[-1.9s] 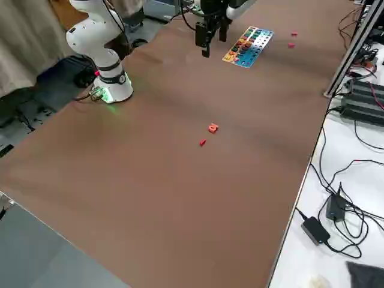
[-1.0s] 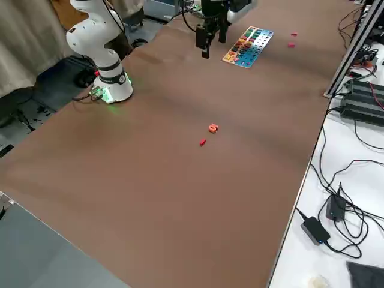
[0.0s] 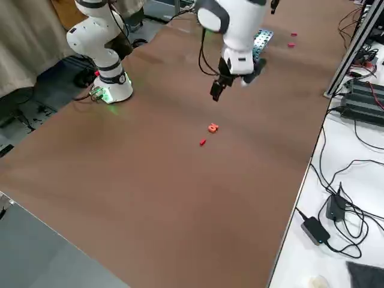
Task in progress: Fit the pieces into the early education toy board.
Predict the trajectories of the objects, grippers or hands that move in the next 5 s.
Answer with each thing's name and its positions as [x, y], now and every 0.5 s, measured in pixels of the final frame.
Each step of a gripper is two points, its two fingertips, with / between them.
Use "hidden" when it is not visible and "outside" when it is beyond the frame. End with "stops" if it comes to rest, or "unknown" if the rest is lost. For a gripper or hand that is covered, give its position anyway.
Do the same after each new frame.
blue number puzzle board: [249, 46] [249, 46] [249, 46] [246, 50] [241, 58] [233, 68] [229, 71] [228, 74] stops
left gripper: [214, 100]/[217, 101] [218, 106]/[221, 107] [223, 112]/[226, 113] [222, 120]/[225, 122] [218, 130]/[222, 132] [209, 132]/[214, 135] [208, 131]/[212, 134] [208, 130]/[212, 133] [208, 128]/[212, 132] stops
right gripper: [272, 13]/[274, 14] [268, 18]/[270, 19] [264, 24]/[267, 24] [260, 31]/[262, 31] [255, 39]/[257, 40] [247, 48]/[250, 49] [256, 45]/[259, 45] [270, 38]/[272, 39] [283, 32]/[284, 32] [289, 39]/[291, 39] [292, 45]/[294, 44]

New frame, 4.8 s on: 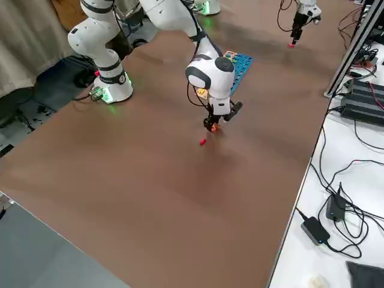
orange-red number piece: [213, 128] [213, 128] [213, 128] [213, 128] [213, 128] [214, 128] [214, 128] [214, 128] [214, 127] [218, 106] [222, 85]
left gripper: [206, 127]/[211, 131] [206, 126]/[212, 130] [207, 126]/[212, 130] [207, 126]/[212, 130] [207, 127]/[211, 131] [206, 127]/[211, 131] [206, 128]/[211, 131] [206, 127]/[211, 131] [206, 126]/[211, 130] [211, 106]/[215, 109] [216, 86]/[220, 88]
right gripper: [292, 44]/[295, 43] [291, 46]/[293, 46] [289, 47]/[292, 47] [289, 47]/[292, 47] [290, 46]/[292, 46] [290, 46]/[292, 46] [290, 46]/[292, 46] [289, 46]/[292, 45] [286, 43]/[289, 43] [264, 39]/[267, 39] [243, 35]/[245, 35]

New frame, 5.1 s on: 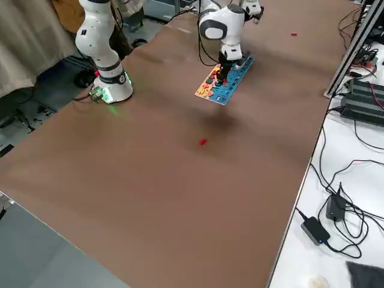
orange-red number piece: [223, 81] [219, 88] [218, 90] [217, 90] [216, 90] stops
left gripper: [217, 82]/[221, 84] [214, 88]/[218, 90] [213, 90]/[217, 92] [212, 90]/[216, 92] [211, 90]/[215, 92] [210, 89]/[213, 92] stops
right gripper: [238, 34]/[241, 34] [232, 39]/[234, 39] [231, 43]/[233, 43] [231, 47]/[233, 47] [231, 50]/[233, 50] [231, 52]/[233, 52] stops

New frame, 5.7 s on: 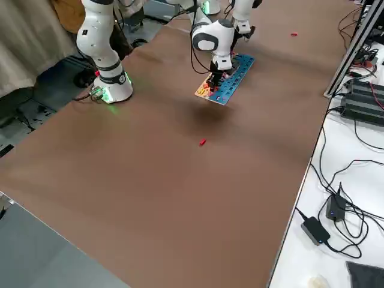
left gripper: [208, 88]/[212, 91] [209, 86]/[214, 89] [211, 84]/[215, 87] [211, 86]/[216, 89] [209, 100]/[213, 104] [204, 117]/[210, 122] [199, 134]/[206, 139] [196, 140]/[203, 145] stops

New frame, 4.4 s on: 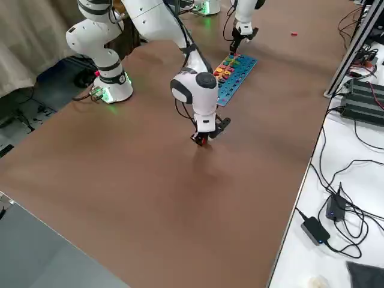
right gripper: [230, 55]/[233, 55] [230, 55]/[233, 55] [231, 55]/[234, 55] [231, 55]/[234, 55] [232, 55]/[235, 55] [233, 55]/[236, 55] [233, 55]/[236, 55] [239, 51]/[242, 51] [248, 45]/[251, 45] [257, 39]/[260, 39] [270, 35]/[272, 35]

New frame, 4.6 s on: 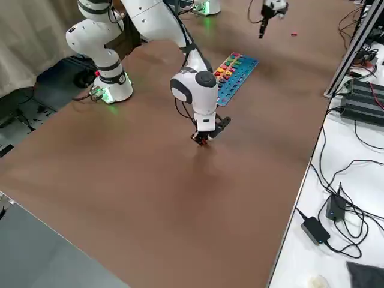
small red bar piece: [203, 142] [207, 138] [210, 133] [215, 124] [221, 108] [223, 101] [222, 99] [222, 98] hidden hidden hidden
pink bar piece: [294, 34] [294, 34] [294, 34] [294, 34] [294, 34] [294, 34] [294, 34] [293, 34] [289, 32] [278, 34] [255, 42]
left gripper: [196, 142]/[201, 145] [200, 137]/[205, 140] [205, 133]/[209, 136] [210, 124]/[214, 127] [216, 108]/[220, 111] [218, 101]/[222, 103] [218, 99]/[222, 102] [216, 98]/[221, 101] [215, 98]/[218, 100] stops
right gripper: [259, 38]/[262, 38] [272, 35]/[274, 35] [285, 31]/[287, 31] [293, 31]/[295, 31] [292, 34]/[295, 34] [292, 35]/[295, 34] [291, 34]/[294, 34] [289, 34]/[292, 33] [286, 32]/[288, 31] [274, 34]/[277, 34] [251, 42]/[254, 41]

